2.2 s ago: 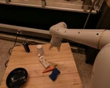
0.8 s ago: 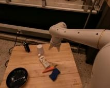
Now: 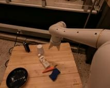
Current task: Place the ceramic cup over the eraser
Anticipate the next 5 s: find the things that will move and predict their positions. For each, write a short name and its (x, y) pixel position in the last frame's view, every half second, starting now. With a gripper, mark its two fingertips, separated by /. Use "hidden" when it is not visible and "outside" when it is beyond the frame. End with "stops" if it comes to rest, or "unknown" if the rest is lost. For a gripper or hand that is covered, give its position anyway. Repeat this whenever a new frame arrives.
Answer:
white ceramic cup: (40, 50) (40, 50) (40, 50) (41, 50) (42, 49) (42, 49) (43, 49) (43, 49) hidden (44, 46) (44, 45)
robot's right gripper: (48, 48)/(58, 49) (41, 47)/(50, 45) (35, 46)/(44, 43) (35, 47)/(43, 43) (37, 48)/(45, 45) (39, 49)/(44, 48) (42, 47)/(43, 47) (41, 51)/(46, 47) (39, 51)/(48, 46) (39, 47)/(48, 42) (36, 42)/(46, 38)

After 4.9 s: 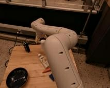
white ceramic cup: (44, 45) (44, 45) hidden hidden (41, 43) (36, 41) (28, 39) (24, 40) (23, 41) (24, 42) (26, 44)
robot's right gripper: (36, 42)/(46, 38) (37, 43)/(46, 39) (38, 45)/(46, 41) (41, 43)/(44, 42) (42, 42)/(42, 41) (36, 36)/(37, 36) (27, 35)/(28, 35) (22, 36)/(22, 36) (22, 37)/(22, 37) (22, 37)/(23, 36) (24, 40)/(25, 39)

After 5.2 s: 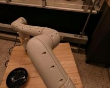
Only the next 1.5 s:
white ceramic cup: (26, 44) (28, 48) (30, 53) (31, 56)
robot's right gripper: (25, 41)/(27, 40) (24, 47)/(31, 42) (23, 53)/(31, 46) (23, 53)/(31, 46)

